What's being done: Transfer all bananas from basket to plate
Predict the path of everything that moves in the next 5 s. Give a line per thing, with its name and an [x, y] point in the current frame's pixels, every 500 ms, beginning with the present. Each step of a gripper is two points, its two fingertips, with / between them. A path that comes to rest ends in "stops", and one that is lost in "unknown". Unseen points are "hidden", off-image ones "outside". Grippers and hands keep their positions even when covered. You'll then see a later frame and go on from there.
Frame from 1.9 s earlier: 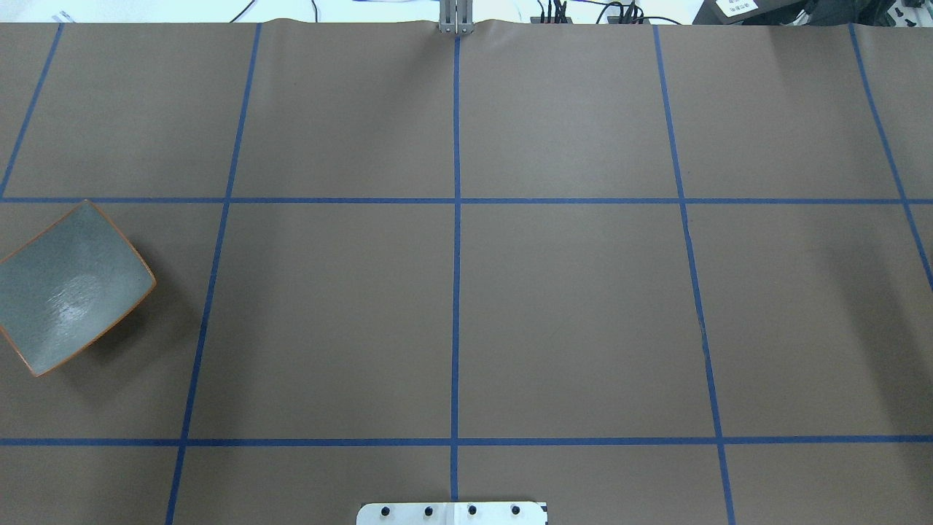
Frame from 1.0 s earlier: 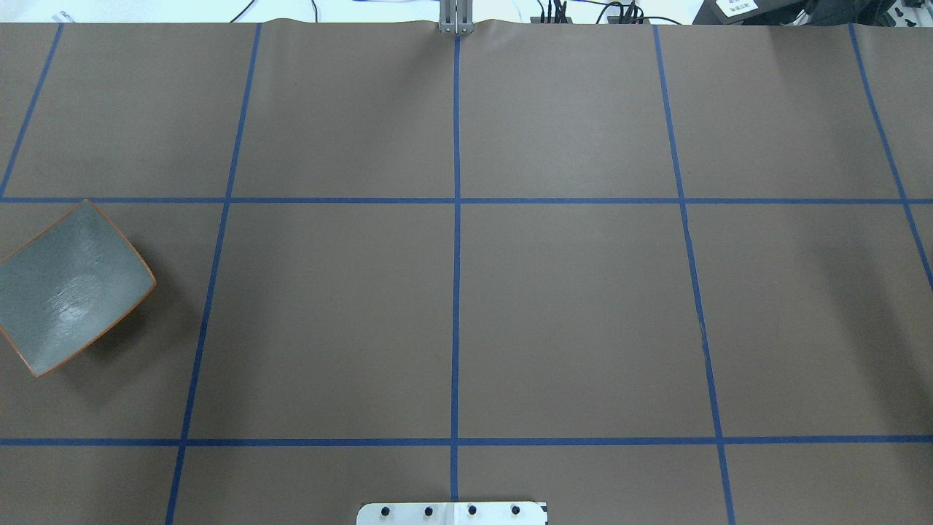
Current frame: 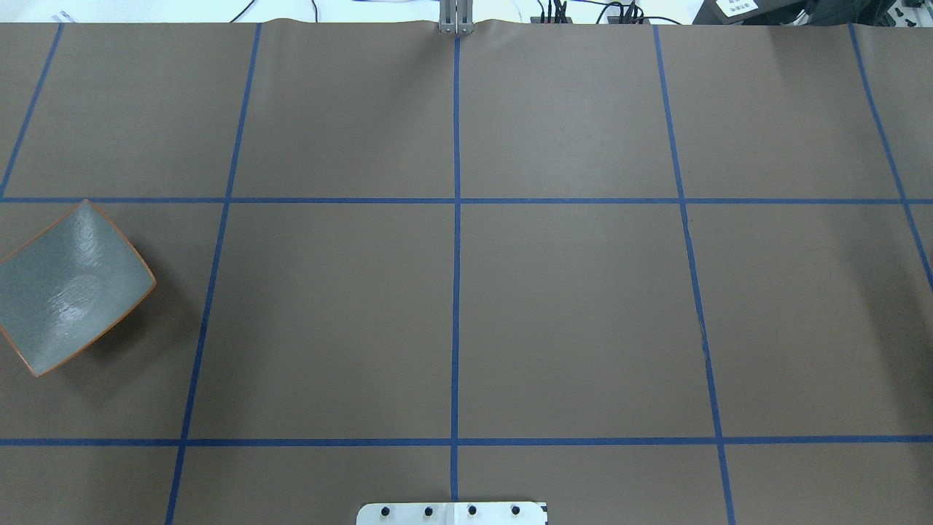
golden yellow banana: hidden hidden hidden hidden hidden hidden hidden hidden [921, 112] [779, 135] [661, 153]
robot's right gripper: outside outside outside outside outside outside outside outside outside [778, 95]/[805, 98] [638, 105]/[663, 114]

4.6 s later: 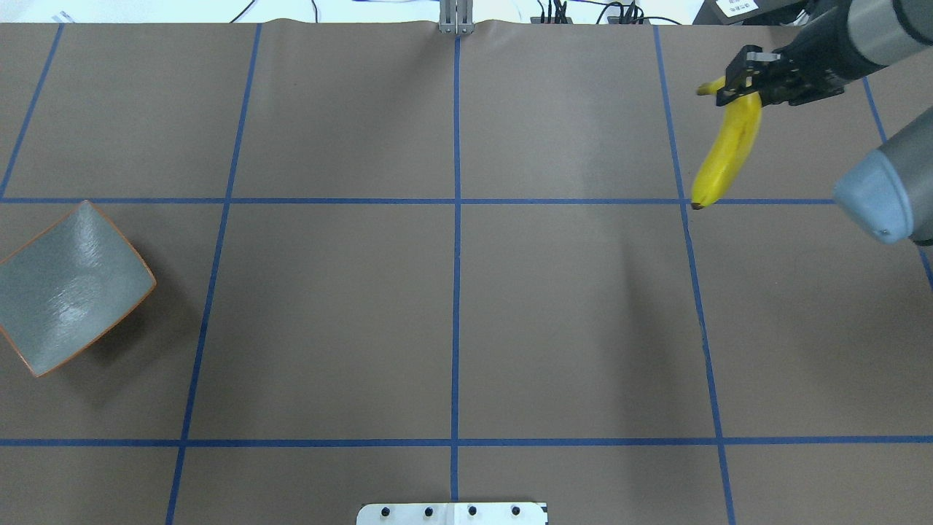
golden yellow banana: [729, 143] [634, 157] [539, 171] [478, 191] [447, 211] [430, 222] [416, 223] [403, 225] [347, 230] [215, 240] [100, 250]
robot's left gripper: outside outside/[4, 105] [210, 142]/[250, 131] [328, 202]/[372, 199] [372, 240]/[418, 244] [389, 253]/[432, 259] [399, 260]/[435, 265] [409, 265]/[427, 268] [353, 271]/[371, 273] [212, 262]/[229, 263] [91, 289]/[110, 294]
robot's right gripper: [732, 98]/[758, 103] [607, 110]/[632, 120] [538, 119]/[565, 131] [483, 134]/[511, 145] [445, 153]/[475, 163] [428, 162]/[459, 171] [418, 162]/[449, 171] [412, 154]/[458, 167] [452, 124]/[518, 144] [587, 126]/[644, 134] [734, 143]/[789, 136]

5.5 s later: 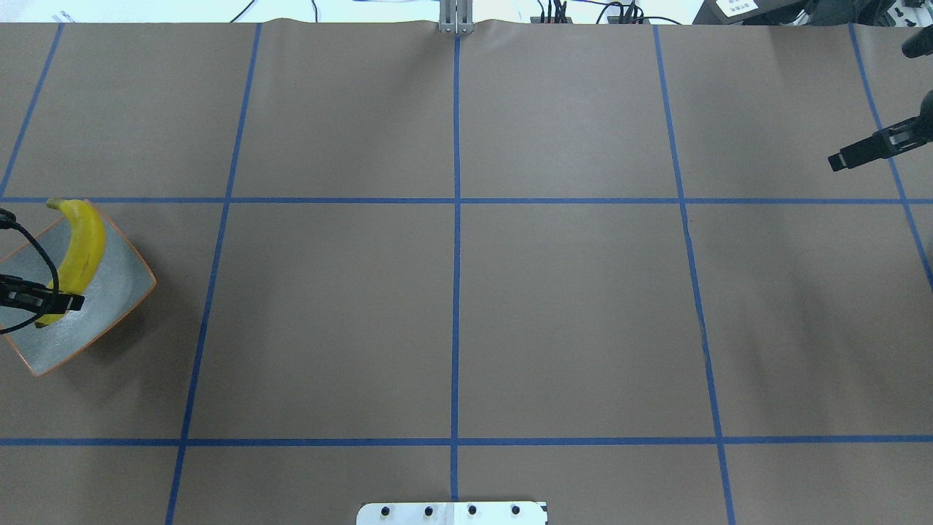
golden yellow banana: [76, 260] [92, 277] [63, 279] [72, 288] [67, 280] [74, 284] stops
bright yellow banana: hidden hidden hidden hidden hidden hidden hidden hidden hidden [921, 115] [806, 132]
robot's left gripper: [62, 297]/[81, 303] [60, 305]/[80, 314] [23, 276]/[66, 294] [3, 259]/[43, 276] [3, 257]/[43, 274] [8, 251]/[47, 269] [12, 247]/[51, 265] [12, 248]/[51, 266] [16, 247]/[56, 264] [68, 228]/[107, 238] [189, 221]/[228, 220]
robot's right gripper: [841, 164]/[892, 144] outside outside outside outside outside outside outside outside outside [809, 101]/[832, 103]

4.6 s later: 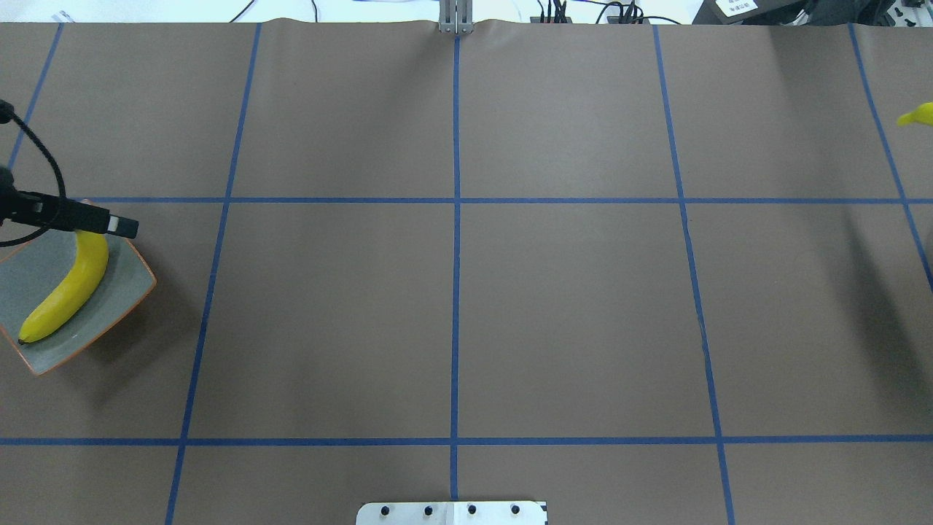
bright yellow banana: [921, 115] [760, 139] [599, 163] [484, 187] [445, 206] [430, 223] [429, 223] [334, 237] [239, 252] [153, 264] [101, 272]
robot's left gripper: [100, 225]/[139, 231] [228, 222]/[269, 219] [340, 242]/[386, 235] [395, 263]/[445, 253] [401, 267]/[451, 257] [408, 266]/[453, 257] [426, 261]/[447, 258] [397, 263]/[417, 258] [264, 276]/[282, 275] [143, 300]/[161, 309] [74, 309]/[91, 322]
robot's right gripper: outside [761, 96]/[784, 100] [595, 111]/[618, 119] [479, 138]/[505, 149] [445, 154]/[472, 164] [429, 171]/[456, 181] [424, 172]/[452, 182] [431, 146]/[492, 168] [560, 135]/[616, 147] [706, 145]/[761, 143] [826, 144]/[879, 130]

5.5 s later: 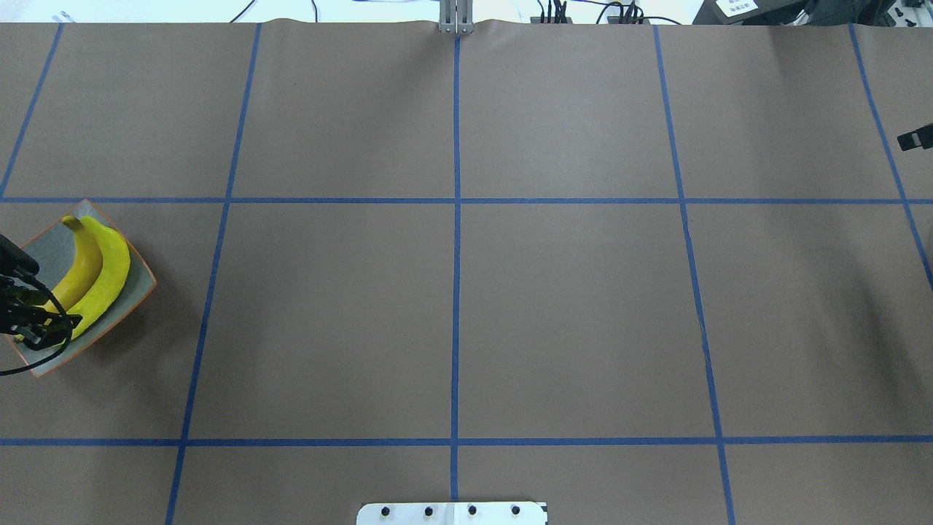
robot's left gripper: [55, 302]/[76, 319] [44, 285]/[87, 321] [40, 270]/[79, 304] [42, 266]/[82, 299] stops
robot's right gripper: [904, 142]/outside outside outside outside outside outside outside outside outside outside outside

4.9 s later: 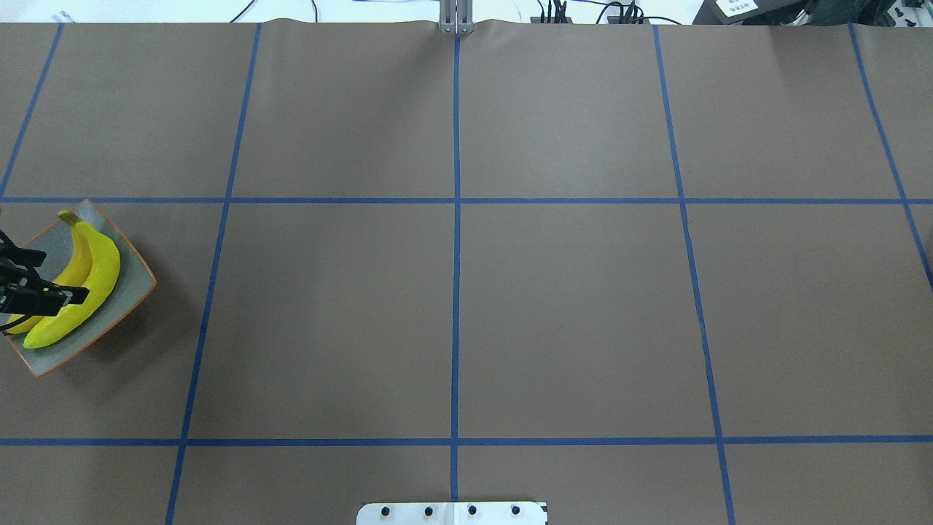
yellow banana: hidden hidden hidden hidden [891, 94] [718, 94] [618, 135] [519, 175] [427, 213] [422, 212] [417, 212]
robot's left gripper: [46, 261]/[85, 295] [47, 261]/[86, 296] [47, 262]/[86, 297] [85, 245]/[128, 269] [181, 197]/[224, 200] [302, 166]/[346, 151] [342, 153]/[388, 124] [363, 149]/[408, 110] [378, 169]/[423, 130] [389, 182]/[434, 142] [412, 172]/[444, 144]
robot's right gripper: outside outside outside outside [892, 91]/[918, 89] [711, 92]/[734, 90] [553, 154]/[575, 147] [460, 224]/[482, 214] [421, 231]/[444, 220] [411, 221]/[435, 211] [406, 224]/[430, 214]

